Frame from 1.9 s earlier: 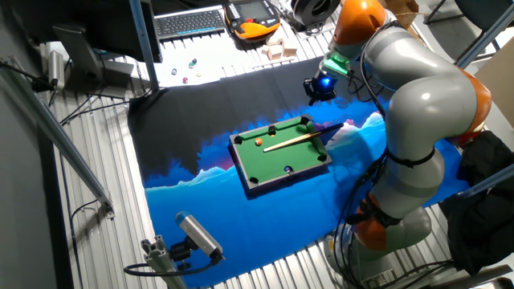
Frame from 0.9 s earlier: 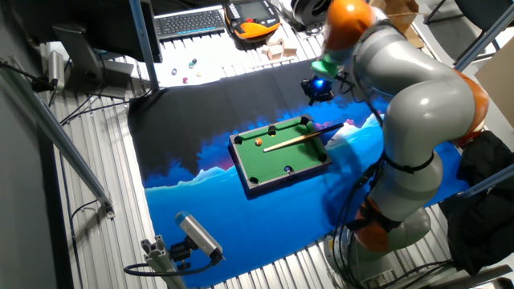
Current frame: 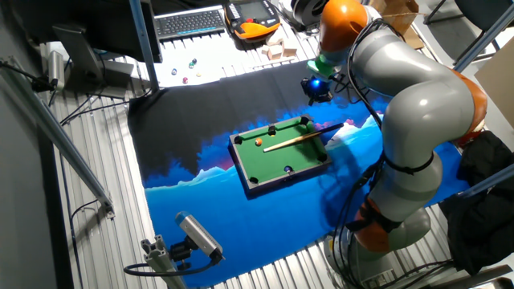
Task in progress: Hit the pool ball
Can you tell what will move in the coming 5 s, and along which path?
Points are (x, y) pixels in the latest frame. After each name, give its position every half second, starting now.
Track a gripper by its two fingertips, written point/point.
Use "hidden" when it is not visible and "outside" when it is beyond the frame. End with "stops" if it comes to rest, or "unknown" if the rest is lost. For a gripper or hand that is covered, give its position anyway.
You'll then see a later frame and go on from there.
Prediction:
gripper: (311, 103)/(311, 103) (311, 103)/(311, 103) (311, 103)/(311, 103) (316, 104)/(316, 104) (319, 105)/(322, 110) (321, 110)/(325, 115) (321, 115)/(324, 120) (319, 121)/(322, 126) (318, 122)/(321, 130) (317, 123)/(322, 133) (318, 125)/(322, 135)

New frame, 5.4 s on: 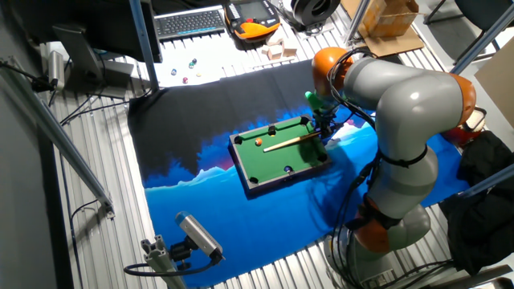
orange pool ball: (259, 142) (259, 142) (259, 142) (259, 142) (259, 142) (259, 142) (258, 142) (256, 142) (252, 142) (248, 142) (246, 142)
gripper: (317, 127)/(322, 136) (319, 129)/(322, 134) (321, 130)/(323, 133) (323, 127)/(324, 130) (325, 123)/(326, 126) (326, 124)/(327, 127) (326, 125)/(327, 128) (323, 126)/(324, 129) (313, 128)/(314, 131) stops

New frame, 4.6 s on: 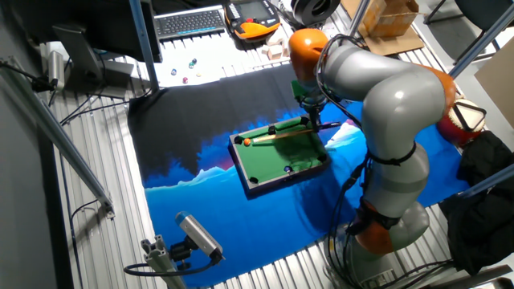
wooden pool cue with black handle: (296, 132) (295, 134) (291, 134) (290, 133) (297, 131) (299, 135) (298, 139) (295, 142) (295, 144) (294, 146) (297, 149)
gripper: (314, 125)/(315, 129) (314, 128)/(315, 131) (310, 129)/(310, 132) (306, 129)/(306, 132) (315, 123)/(316, 127) (315, 125)/(317, 128) (313, 127)/(316, 130) (308, 128)/(311, 131) (304, 128)/(308, 131) (300, 129)/(303, 131) (297, 128)/(301, 129)

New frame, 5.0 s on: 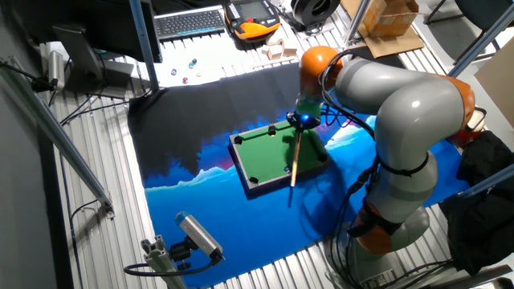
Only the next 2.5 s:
gripper: (297, 128)/(301, 129) (293, 127)/(298, 128) (290, 126)/(294, 127) (288, 127)/(295, 128) (287, 125)/(299, 127) (293, 123)/(301, 124)

